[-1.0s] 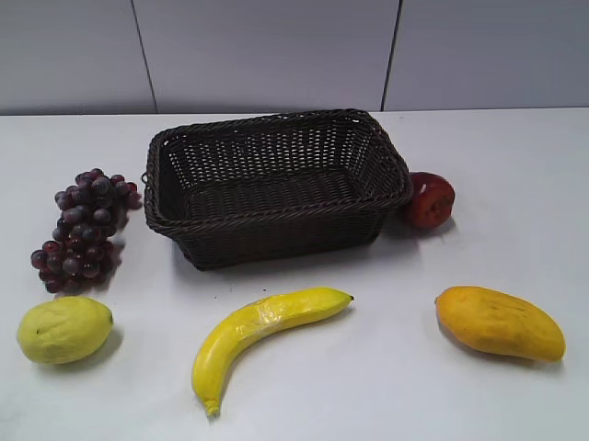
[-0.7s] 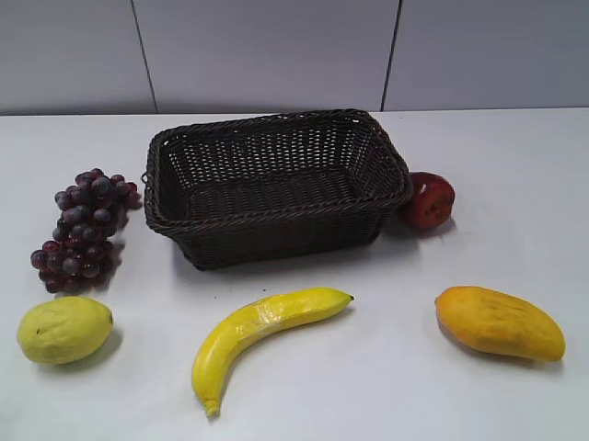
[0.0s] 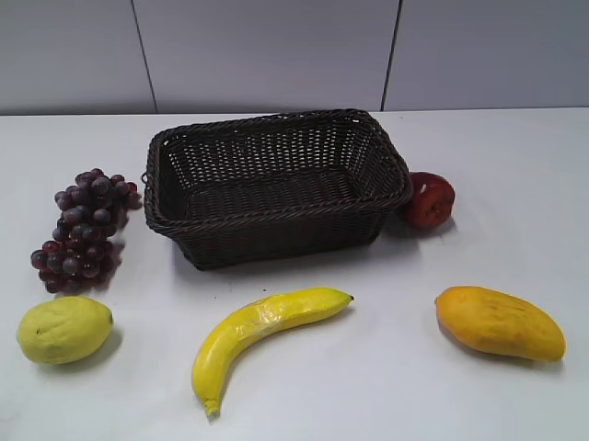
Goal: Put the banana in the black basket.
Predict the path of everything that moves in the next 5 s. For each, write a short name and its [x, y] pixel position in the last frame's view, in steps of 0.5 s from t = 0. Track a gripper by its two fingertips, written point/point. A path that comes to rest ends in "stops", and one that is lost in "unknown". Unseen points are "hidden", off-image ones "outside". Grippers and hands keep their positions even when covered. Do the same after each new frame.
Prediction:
yellow banana: [260, 333] [260, 333] [260, 333] [260, 333] [260, 333] [260, 333] [255, 333] [296, 219] [308, 85] [276, 99] [275, 169]
robot's left gripper: outside outside [106, 164]/[153, 198] [196, 302]/[227, 351] [225, 301]/[253, 347] [231, 320]/[258, 364] [234, 330]/[247, 353] [244, 266]/[262, 287] [279, 81]/[298, 102] [252, 108]/[269, 123] [258, 171]/[275, 185]

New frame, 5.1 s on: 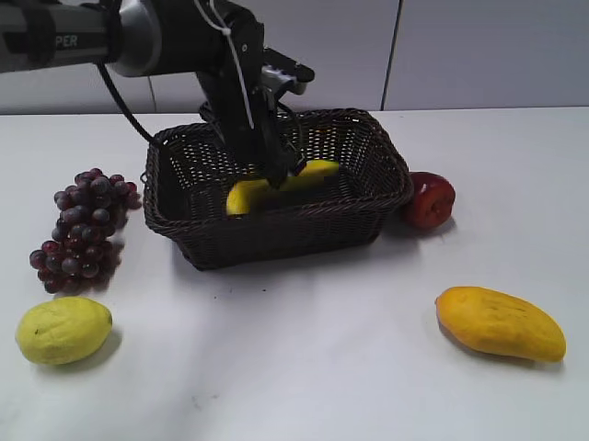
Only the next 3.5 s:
robot's left gripper: [253, 168]/[277, 189] [210, 108]/[247, 138] outside/[78, 19] outside outside outside stops

